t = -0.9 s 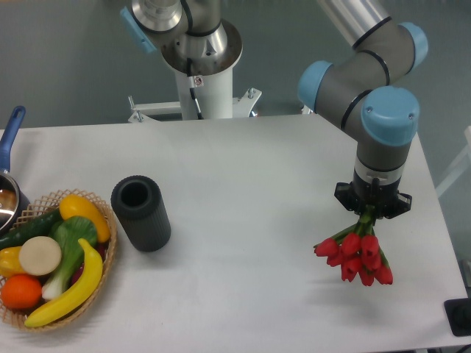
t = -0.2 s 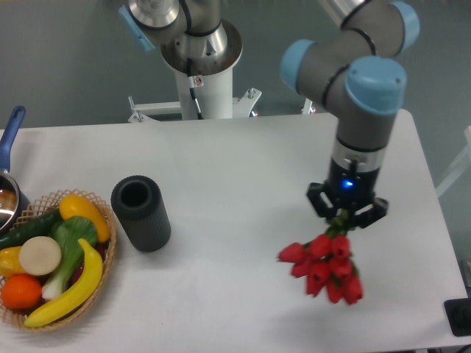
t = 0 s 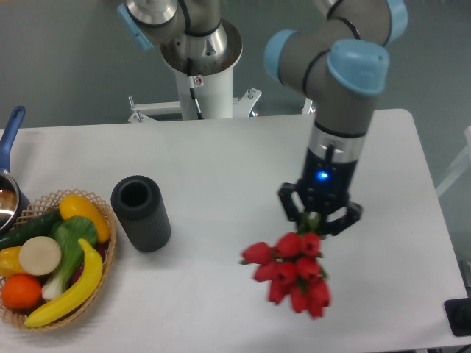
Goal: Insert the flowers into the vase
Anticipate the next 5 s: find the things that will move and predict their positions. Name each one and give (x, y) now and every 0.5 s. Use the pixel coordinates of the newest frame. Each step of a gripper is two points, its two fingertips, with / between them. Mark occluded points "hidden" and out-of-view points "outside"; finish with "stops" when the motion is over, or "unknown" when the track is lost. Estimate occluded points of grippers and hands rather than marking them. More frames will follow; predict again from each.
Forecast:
red tulip bouquet: (291, 268) (180, 256) (117, 182) (121, 124) (113, 115) (110, 122) (113, 143) (118, 163) (129, 177) (135, 179) (135, 179)
gripper: (309, 244)/(309, 244) (208, 247)/(208, 247) (130, 205)/(130, 205) (126, 152)/(126, 152) (116, 146)/(116, 145) (111, 151)/(110, 150) (114, 168)/(112, 164) (121, 190)/(117, 184) (135, 208)/(116, 175) (143, 206)/(120, 168) (161, 194)/(135, 159)

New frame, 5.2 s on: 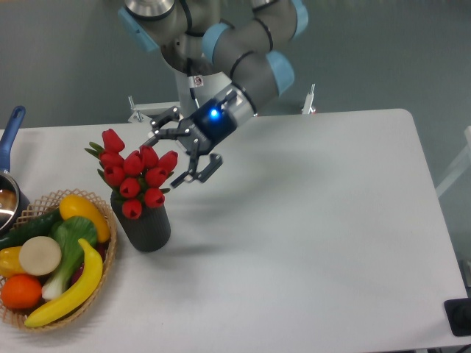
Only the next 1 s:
gripper: (171, 187)/(143, 154) (251, 165)/(212, 144) (361, 193)/(317, 179)

